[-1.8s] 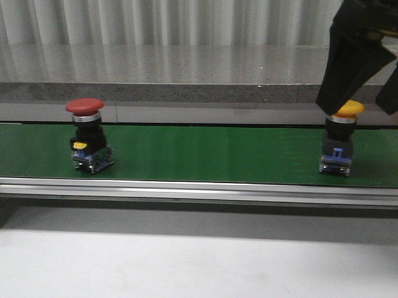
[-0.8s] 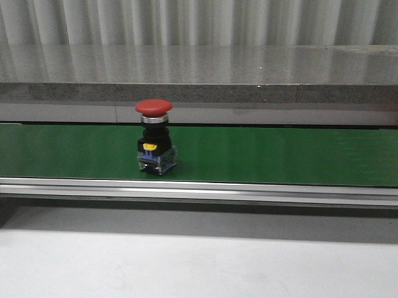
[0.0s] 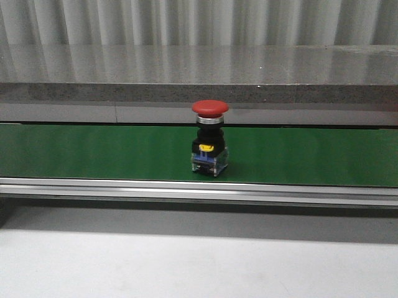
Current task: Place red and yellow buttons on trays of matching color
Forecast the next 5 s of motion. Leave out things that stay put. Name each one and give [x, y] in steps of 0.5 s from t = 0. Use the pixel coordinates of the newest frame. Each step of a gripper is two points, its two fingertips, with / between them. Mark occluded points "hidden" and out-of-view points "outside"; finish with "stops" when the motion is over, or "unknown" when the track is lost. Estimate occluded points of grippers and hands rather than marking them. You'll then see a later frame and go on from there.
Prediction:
red mushroom push button: [210, 138] [246, 139] [282, 140] [319, 140] [356, 141] [390, 142] hidden hidden hidden hidden hidden

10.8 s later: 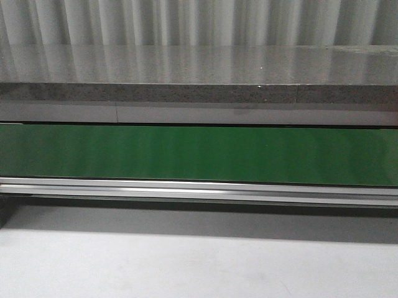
red mushroom push button: hidden hidden hidden [1, 140] [11, 137] [28, 131] [58, 130] [90, 131] [121, 131] [152, 132] [184, 132]

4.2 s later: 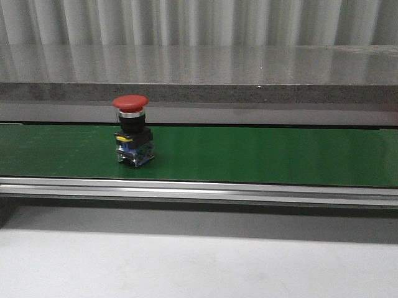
red mushroom push button: [134, 131] [165, 132] [197, 133] [230, 133] [263, 134] [296, 134] [330, 135] [365, 135] [386, 138] hidden hidden
yellow mushroom push button: hidden hidden hidden hidden hidden [50, 126] [67, 127] [98, 127] [127, 128] [158, 128] [188, 128]
robot's right gripper: outside outside outside outside outside outside outside [374, 101]/outside [371, 120]/[395, 122] outside outside

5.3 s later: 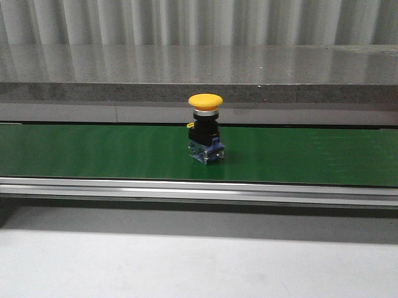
yellow mushroom push button: [206, 129] [237, 129] [269, 130] [302, 130] [337, 131] [372, 132] hidden hidden hidden hidden hidden

